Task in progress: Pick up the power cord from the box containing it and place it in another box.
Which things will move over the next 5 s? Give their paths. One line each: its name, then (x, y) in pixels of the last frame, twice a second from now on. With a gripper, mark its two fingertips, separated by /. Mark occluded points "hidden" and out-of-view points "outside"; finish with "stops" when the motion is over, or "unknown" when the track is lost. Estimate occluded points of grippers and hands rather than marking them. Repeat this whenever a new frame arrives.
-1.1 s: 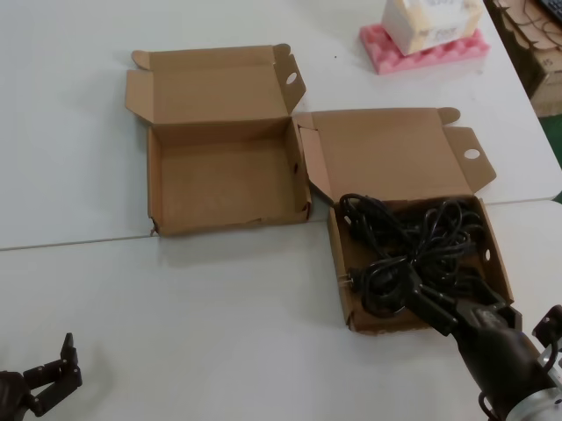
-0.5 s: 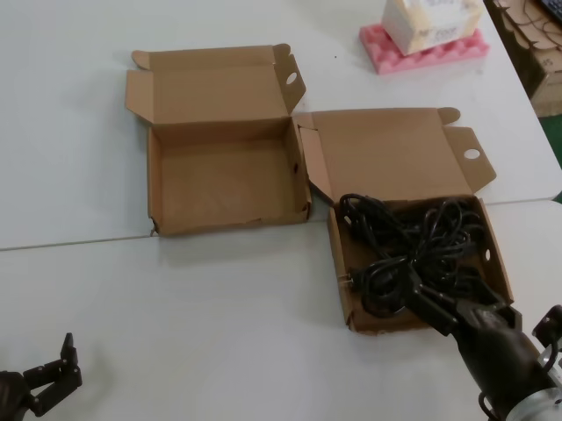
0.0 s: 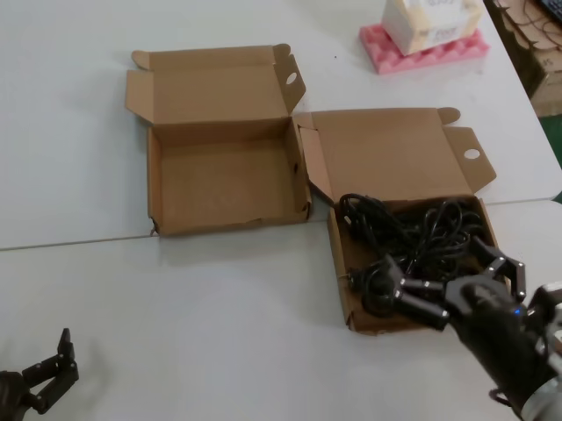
black bundled power cord: (413, 256) (413, 256) (413, 256) (413, 256) (411, 252) (407, 233) (370, 173) (251, 123) (211, 150) (231, 165) (238, 177)
robot's left gripper: outside/(95, 316) (17, 311)/(83, 309) (37, 305)/(67, 305) (47, 304)/(58, 304) stops
robot's right gripper: (394, 261)/(480, 240) (386, 320)/(452, 247) (376, 320)/(428, 249) (375, 306)/(414, 248) (381, 281)/(399, 252) (390, 250)/(398, 238) (375, 170)/(383, 159) (223, 136)/(228, 126) (190, 162)/(192, 153) (217, 170)/(218, 157) (239, 168)/(247, 136)

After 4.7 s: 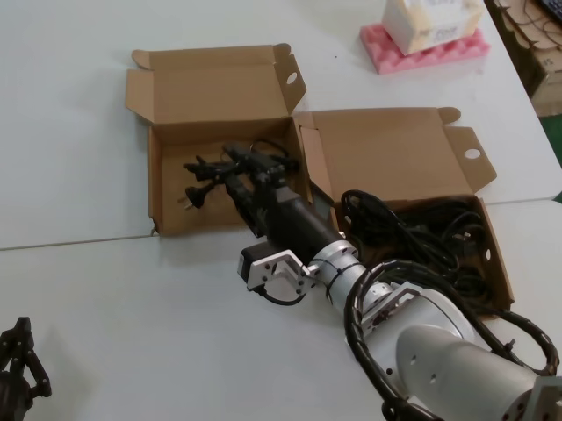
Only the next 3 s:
black bundled power cord: (239, 171) (237, 180) stops
robot's left gripper: (48, 304)/(57, 304) (48, 304)/(57, 304) (48, 304)/(57, 304) (47, 304)/(59, 304) (38, 305)/(66, 305) (18, 310)/(82, 309) (1, 317)/(93, 315)
robot's right gripper: (225, 172)/(226, 154) (252, 162)/(273, 117) (257, 81)/(321, 30) (259, 44)/outside (283, 93)/(373, 61) (313, 141)/(399, 124) (349, 188)/(430, 185)

